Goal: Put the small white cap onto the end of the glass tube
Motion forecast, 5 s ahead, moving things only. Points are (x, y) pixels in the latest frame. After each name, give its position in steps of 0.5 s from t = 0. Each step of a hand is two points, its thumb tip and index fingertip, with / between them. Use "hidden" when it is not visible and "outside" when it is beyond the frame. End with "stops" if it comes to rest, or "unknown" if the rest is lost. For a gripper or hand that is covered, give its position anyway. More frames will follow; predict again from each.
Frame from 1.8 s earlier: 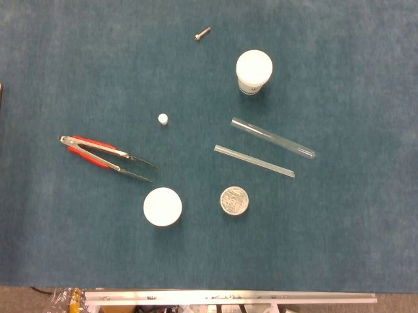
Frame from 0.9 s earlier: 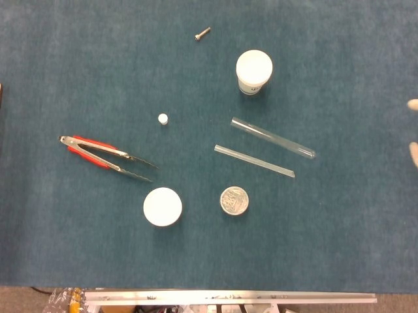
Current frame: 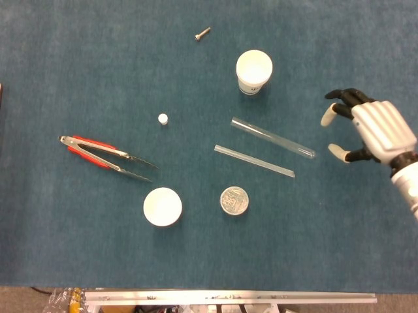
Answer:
right robot hand: (330, 147)/(323, 124) (315, 147)/(307, 127) (299, 152)/(290, 133) (299, 157)/(289, 136) (301, 159)/(289, 136) (300, 157)/(288, 134) (294, 155)/(282, 132) (277, 146)/(268, 130) (271, 144)/(264, 134) (265, 145)/(256, 131) (264, 148)/(257, 135)

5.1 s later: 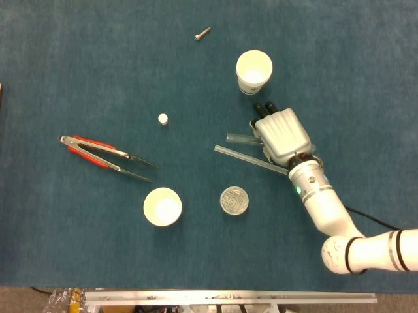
glass test tube: (271, 143) (271, 143) (271, 141) (271, 139) (270, 138) (266, 136) (281, 121) (309, 103) (339, 88) (354, 88) (364, 91)
left robot hand: outside outside outside outside outside outside outside (52, 140)/(65, 97) (95, 133)/(110, 100) (132, 126)/(142, 108) (147, 127)/(157, 109)
right robot hand: (265, 148)/(257, 136) (263, 148)/(256, 135) (261, 147)/(254, 134) (260, 145)/(254, 134) (259, 145)/(254, 134) (257, 144)/(251, 135) (273, 128)/(266, 117) (302, 109)/(295, 96) (334, 95)/(328, 82) (350, 95)/(345, 80) (361, 98)/(356, 83)

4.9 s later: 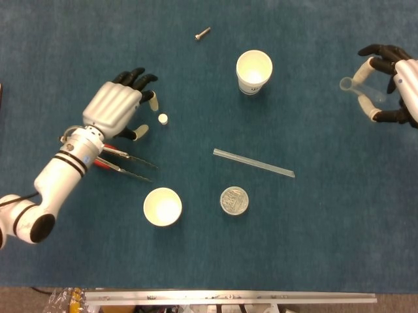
glass test tube: (364, 91) (366, 93) (370, 92) (373, 92) (376, 91) (377, 91) (368, 94) (331, 101) (275, 110) (233, 114) (213, 111)
small white cap: (163, 119) (163, 119) (163, 119) (163, 119) (163, 119) (164, 120) (156, 119) (125, 111) (88, 93) (74, 78) (69, 72)
left robot hand: (146, 127)/(155, 108) (153, 128)/(163, 110) (158, 127)/(165, 111) (161, 126)/(167, 112) (161, 125)/(166, 113) (162, 126)/(167, 114) (155, 125)/(159, 114) (123, 118)/(127, 105) (87, 100)/(90, 86) (74, 86)/(75, 70) (69, 80)/(70, 64)
right robot hand: (361, 97)/(355, 82) (363, 99)/(358, 84) (368, 99)/(362, 84) (372, 98)/(366, 84) (374, 97)/(368, 83) (375, 97)/(370, 83) (367, 100)/(361, 86) (330, 106)/(324, 93) (275, 115)/(268, 102) (233, 120)/(225, 108) (212, 117)/(205, 104)

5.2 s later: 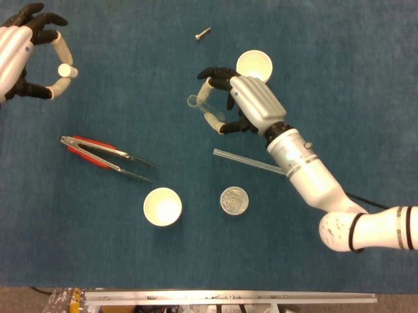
glass test tube: (207, 109) (184, 105) (174, 111) (167, 109) (163, 109) (162, 110) (162, 109) (163, 109) (175, 108) (195, 113) (196, 122)
small white cap: (68, 71) (93, 78) (116, 91) (132, 94) (139, 96) (141, 96) (143, 97) (145, 97) (157, 100) (178, 107) (171, 120)
left robot hand: (67, 80)/(69, 63) (92, 86)/(95, 70) (115, 98)/(118, 83) (131, 101)/(134, 86) (138, 103)/(141, 88) (140, 104)/(143, 89) (141, 104)/(145, 89) (141, 104)/(148, 87) (111, 96)/(124, 52) (61, 88)/(72, 35) (43, 89)/(51, 36)
right robot hand: (207, 114)/(200, 102) (183, 111)/(176, 98) (174, 117)/(167, 104) (166, 115)/(159, 102) (161, 114)/(154, 102) (159, 115)/(153, 102) (159, 115)/(154, 102) (159, 114)/(154, 101) (173, 113)/(167, 100) (197, 119)/(190, 109) (196, 129)/(190, 119)

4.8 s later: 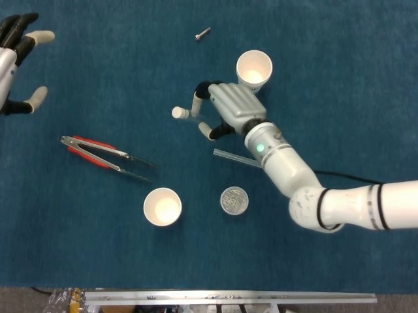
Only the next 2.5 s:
glass test tube: (201, 118) (189, 128) (193, 127) stops
small white cap: (180, 113) (158, 131) (158, 133) (156, 134) stops
left robot hand: (44, 89)/(53, 36) (41, 91)/(48, 37) (37, 89)/(42, 35) (29, 85)/(33, 30) (23, 82)/(26, 27) outside
right robot hand: (201, 125)/(195, 115) (189, 135)/(184, 126) (191, 133)/(184, 124) (204, 127)/(189, 104) (237, 121)/(217, 86) (328, 115)/(310, 76)

